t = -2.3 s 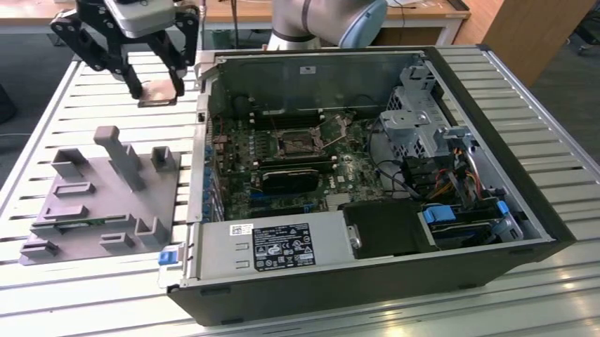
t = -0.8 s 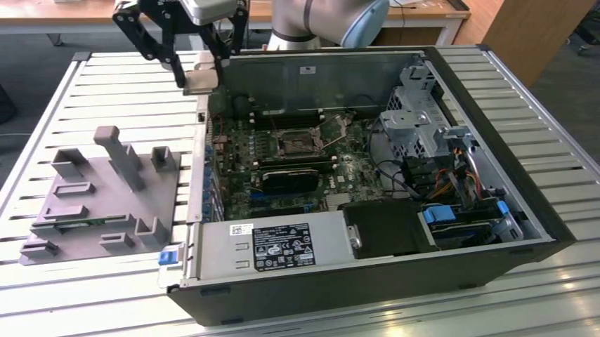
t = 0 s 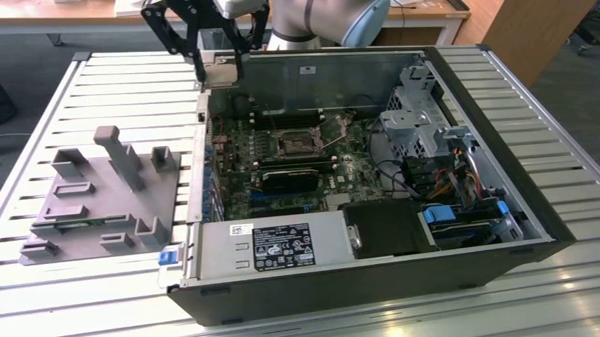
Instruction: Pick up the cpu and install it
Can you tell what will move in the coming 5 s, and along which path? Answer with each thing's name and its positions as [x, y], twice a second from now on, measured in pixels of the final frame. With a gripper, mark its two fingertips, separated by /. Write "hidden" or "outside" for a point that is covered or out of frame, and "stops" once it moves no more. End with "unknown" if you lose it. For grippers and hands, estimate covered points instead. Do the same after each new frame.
square silver CPU: [220, 76] [236, 75] [251, 75] [262, 73] [273, 71] [283, 69] [292, 66] [299, 65] [305, 65] [310, 65] [315, 65]
gripper: [242, 90]/[209, 92] [255, 88]/[223, 91] [271, 89]/[240, 91] [282, 87]/[251, 89] [289, 83]/[259, 85] [297, 80]/[268, 82] [305, 78]/[277, 80] [314, 77]/[286, 79] [325, 76]/[297, 78] stops

